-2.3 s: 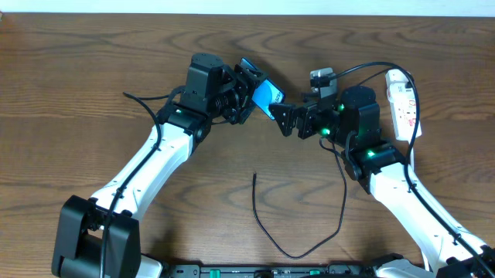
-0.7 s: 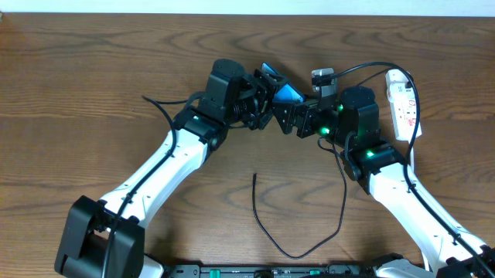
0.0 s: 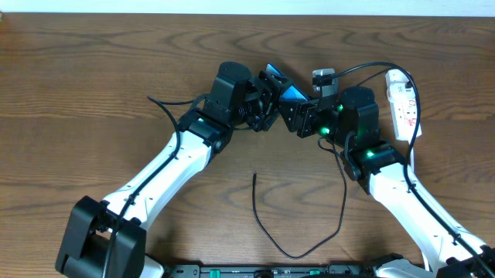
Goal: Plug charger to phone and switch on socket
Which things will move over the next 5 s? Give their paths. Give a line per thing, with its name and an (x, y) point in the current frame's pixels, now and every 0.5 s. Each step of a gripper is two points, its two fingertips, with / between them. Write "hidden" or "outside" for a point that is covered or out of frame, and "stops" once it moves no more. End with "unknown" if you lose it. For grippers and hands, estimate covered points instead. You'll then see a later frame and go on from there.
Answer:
blue-screen smartphone: (288, 93) (287, 93) (286, 94) (287, 94) (314, 84) (330, 77) (313, 80) (295, 84) (288, 83) (282, 88) (280, 89)
robot's left gripper: (282, 106)/(292, 82) (281, 105)/(291, 81) (281, 105)/(291, 81) (280, 107)/(292, 77) (291, 105)/(304, 75) (288, 102)/(300, 73) (277, 93)/(290, 64) (273, 89)/(282, 59) (273, 88)/(278, 57) (270, 81)/(273, 61) (270, 74)/(271, 67)
robot's right gripper: (277, 103)/(293, 100) (282, 102)/(289, 100) (286, 101)/(286, 101) (286, 101)/(286, 101) (314, 89)/(314, 89) (333, 82)/(333, 82) (313, 86)/(313, 86) (299, 86)/(299, 86) (289, 87)/(289, 87) (282, 91)/(282, 91) (280, 91)/(280, 91)

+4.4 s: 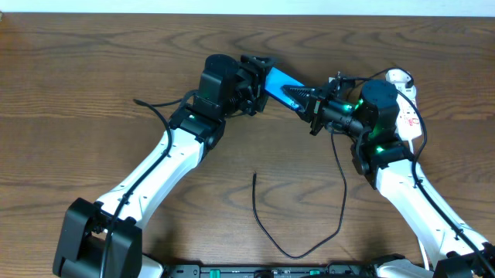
blue-screen smartphone: (282, 87) (280, 89) (280, 89) (273, 84) (261, 79) (225, 82) (200, 103) (192, 111) (191, 113) (191, 127) (189, 133)
robot's left gripper: (270, 83)/(274, 59) (271, 75)/(272, 66) (270, 71)/(271, 69) (269, 71)/(270, 69) (248, 62)/(248, 61) (219, 60)/(219, 59) (207, 84)/(207, 83) (199, 90)/(200, 89) (199, 91)/(200, 90) (201, 107)/(202, 107) (198, 113)/(199, 113)
robot's right gripper: (283, 90)/(283, 90) (280, 91)/(280, 91) (280, 91)/(280, 91) (283, 78)/(278, 101) (284, 72)/(279, 106) (288, 73)/(289, 99) (286, 80)/(292, 100) (281, 88)/(299, 107) (270, 114)/(298, 129) (241, 147)/(273, 156) (242, 157)/(274, 166)

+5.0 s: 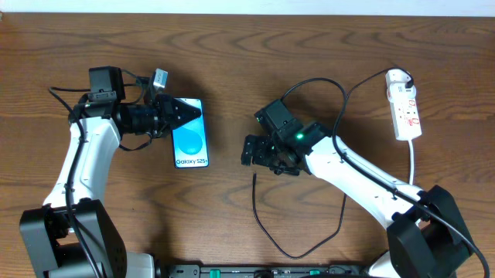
robot's right gripper: (242, 157)/(274, 166) (242, 168)/(276, 176) (245, 169)/(278, 177) (244, 175)/(277, 181) (239, 179)/(268, 184) (240, 187)/(265, 190) (247, 186)/(268, 189) (252, 186)/(264, 188) (253, 186)/(262, 188) (251, 185)/(262, 187) (258, 184)/(258, 184)

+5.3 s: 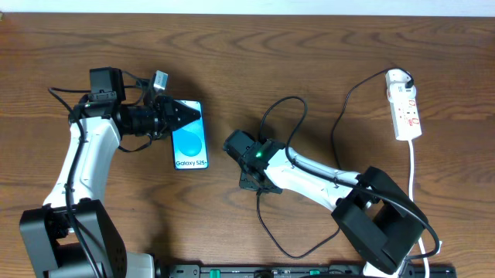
blue-screen smartphone: (189, 134) (189, 134) (188, 120) (186, 86) (180, 76) (175, 66) (170, 58) (170, 56) stops
black charger cable: (334, 173) (333, 170) (325, 162) (309, 153) (303, 149) (299, 144) (296, 140) (296, 139) (297, 137) stops
robot's left gripper: (198, 115)/(198, 115) (198, 115)/(198, 115) (196, 97)/(196, 97) (193, 61)/(193, 61) (183, 44)/(183, 44) (178, 40)/(178, 40) (172, 32)/(172, 32) (170, 26)/(170, 25) stops
robot's right gripper: (257, 184)/(257, 184) (256, 177)/(256, 177) (236, 156)/(236, 156) (215, 142)/(215, 142) (208, 135)/(208, 135) (205, 128)/(205, 128) (202, 121)/(202, 121) (205, 118)/(205, 118) (215, 109)/(215, 109) (214, 105)/(214, 105) (211, 105)/(211, 105)

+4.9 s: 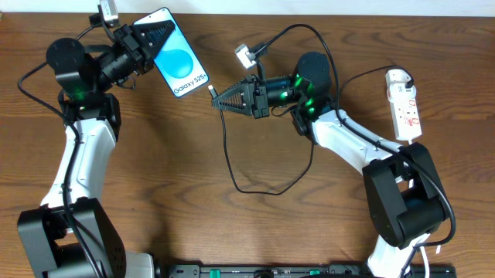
robot's left gripper: (172, 25)/(172, 24) (172, 25)/(172, 24) (181, 26)/(181, 26) (182, 26)/(182, 26) (179, 24)/(179, 24) (180, 26)/(180, 25) (181, 26)/(181, 25) stops
robot's right gripper: (213, 103)/(213, 103) (204, 111)/(204, 111) stops

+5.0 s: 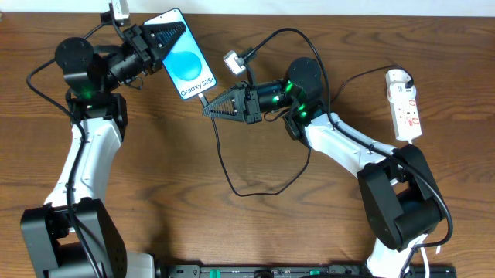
robot's right gripper: (205, 111)/(205, 111) (205, 111)/(205, 111) (206, 111)/(206, 111) (207, 110)/(207, 110) (207, 110)/(207, 110) (205, 110)/(205, 110) (202, 110)/(202, 110) (202, 110)/(202, 110) (203, 109)/(203, 109) (209, 101)/(209, 101) (206, 103)/(206, 103)

